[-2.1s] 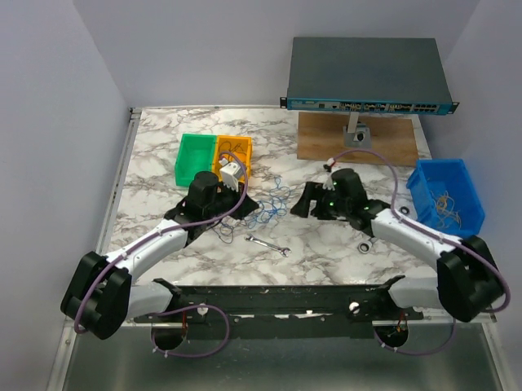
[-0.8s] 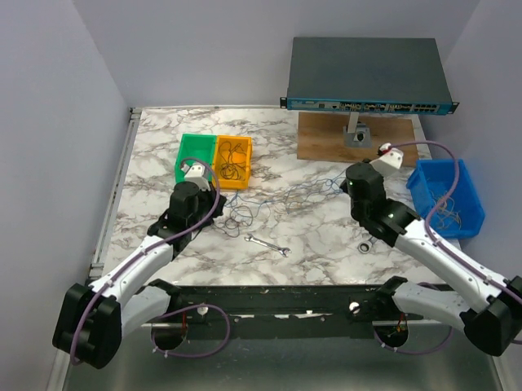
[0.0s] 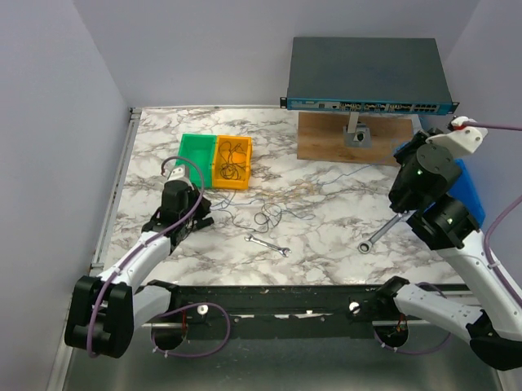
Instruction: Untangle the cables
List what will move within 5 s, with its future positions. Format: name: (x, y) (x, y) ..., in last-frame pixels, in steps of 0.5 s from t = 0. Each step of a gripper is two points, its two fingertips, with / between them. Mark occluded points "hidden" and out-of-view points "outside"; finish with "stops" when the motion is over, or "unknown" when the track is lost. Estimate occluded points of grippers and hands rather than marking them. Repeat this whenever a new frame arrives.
long blue cable: (367, 167) (320, 142) (296, 175) (278, 165) (249, 159) (211, 151) (195, 159) (195, 163) hidden (195, 163) (195, 163)
short blue cable: (257, 208) (247, 222) stops
yellow cable: (285, 193) (264, 218) stops
robot's left gripper: (209, 201)/(209, 201) (232, 193)/(254, 198) (255, 159)/(276, 174) (289, 160)/(295, 166) (244, 149)/(244, 149) (205, 133)/(205, 133) (189, 135)/(189, 135) (184, 141)/(203, 141) (205, 162)/(232, 161) (228, 211)/(250, 213) (234, 209)/(254, 211)
robot's right gripper: (418, 133)/(418, 133) (348, 122)/(348, 122) (303, 139)/(303, 139) (289, 149)/(289, 149) (303, 156)/(326, 155) (297, 157)/(320, 156) (289, 170)/(310, 168) (282, 183)/(306, 182) (284, 210)/(303, 207) (275, 213)/(290, 210) (267, 210)/(279, 206)

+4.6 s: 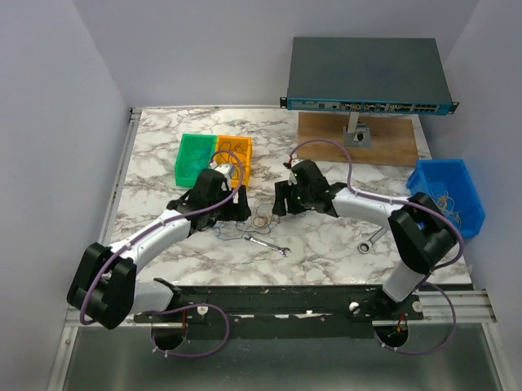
yellow cable: (264, 218) (263, 218) (263, 217) (270, 203) (293, 176) (325, 111) hidden hidden hidden (445, 198) (445, 198)
robot's left gripper: (229, 211)/(250, 213) (234, 210)/(254, 211) (235, 207)/(255, 209) (239, 194)/(259, 199) (248, 194)/(266, 198) (255, 197)/(272, 200) (254, 204)/(271, 208) (252, 204)/(270, 208) (247, 206)/(266, 210) (235, 207)/(256, 210) (250, 195)/(264, 198)
robot's right gripper: (273, 212)/(287, 208) (267, 211)/(275, 209) (275, 198)/(275, 198) (279, 189)/(279, 189) (297, 144)/(297, 144) (378, 112)/(378, 112) (472, 142)/(472, 142) (471, 170)/(471, 171) (410, 154)/(432, 169) (291, 192)/(310, 188) (281, 225)/(297, 219)

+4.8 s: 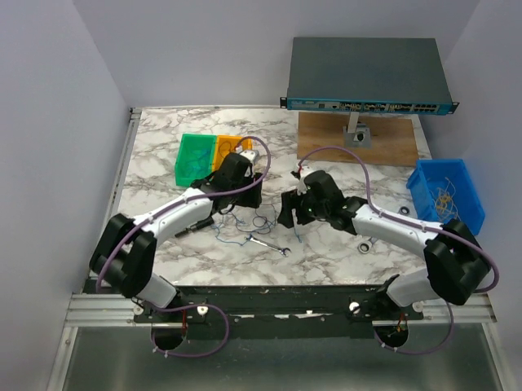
short blue cable: (250, 226) (250, 224) (249, 223) (274, 212) (300, 201) (288, 201) (276, 200) (276, 202) (313, 203) (336, 202) (333, 198)
black cable: (258, 222) (258, 219) (258, 217) (249, 180) (238, 148) (235, 137) (233, 125) (231, 123) (216, 111) (204, 106) (209, 100)
robot's left gripper: (245, 197)/(260, 200) (252, 202)/(266, 206) (261, 206)/(261, 206) (224, 153)/(224, 153) (205, 105)/(205, 105) (190, 69)/(190, 69) (212, 93)/(212, 93) (211, 90)/(211, 90) (189, 80)/(189, 80) (188, 81)/(188, 81) (190, 60)/(190, 60)
robot's right gripper: (279, 219)/(296, 213) (279, 225)/(293, 221) (289, 220)/(289, 220) (339, 206)/(339, 206) (354, 208)/(354, 208) (367, 208)/(367, 208) (301, 204)/(327, 201) (267, 198)/(283, 192) (306, 205)/(306, 205) (334, 204)/(334, 204) (332, 201)/(332, 201)

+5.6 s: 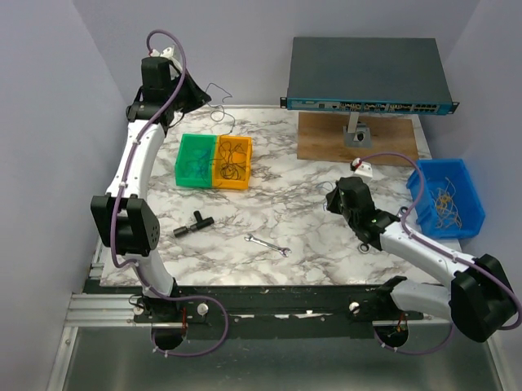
short blue cable: (326, 195) (326, 194) (327, 189) (327, 189) (327, 196) (314, 210) (292, 216) (293, 215) (289, 216) (279, 215) (249, 186)
black cable: (219, 130) (224, 106) (229, 120) (231, 146) (231, 161) (230, 166) stops
robot's left gripper: (209, 97)/(209, 97) (209, 67)/(209, 67) (216, 79)/(216, 79) (219, 142)/(219, 142) (227, 149)/(227, 149) (217, 164)/(229, 166) (207, 155)/(236, 155) (246, 200)/(271, 202) (269, 203)/(282, 204) (283, 204)/(283, 204) (249, 171)/(249, 171)
robot's right gripper: (329, 195)/(329, 195) (329, 195)/(329, 195) (330, 191)/(330, 191) (330, 191)/(330, 191) (329, 194)/(329, 194) (306, 208)/(306, 208) (287, 196)/(312, 196) (318, 202)/(341, 207) (325, 212)/(334, 214) (315, 211)/(315, 211) (273, 176)/(273, 176)

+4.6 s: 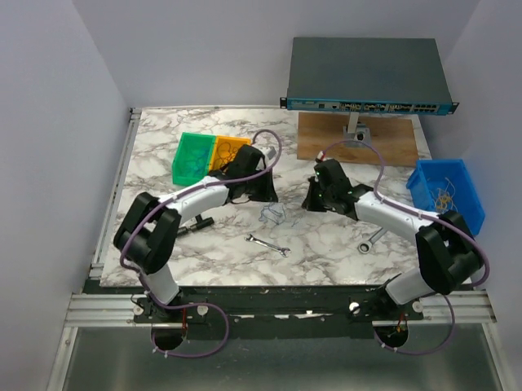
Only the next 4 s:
short blue cable: (277, 214) (239, 175) (200, 148) (195, 161) stops
robot's left gripper: (277, 199)/(277, 199) (234, 165)/(234, 165) (195, 130)/(195, 130) (185, 141)/(190, 138) (168, 144)/(191, 133) (165, 181)/(191, 176) (162, 190)/(189, 188) (159, 179)/(186, 178) (161, 176)/(189, 176)
robot's right gripper: (303, 205)/(303, 205) (263, 166)/(263, 166) (217, 134)/(217, 134) (188, 157)/(200, 154) (222, 158)/(241, 153) (305, 167)/(326, 163) (345, 189)/(369, 189) (355, 185)/(380, 189) (355, 180)/(381, 185)

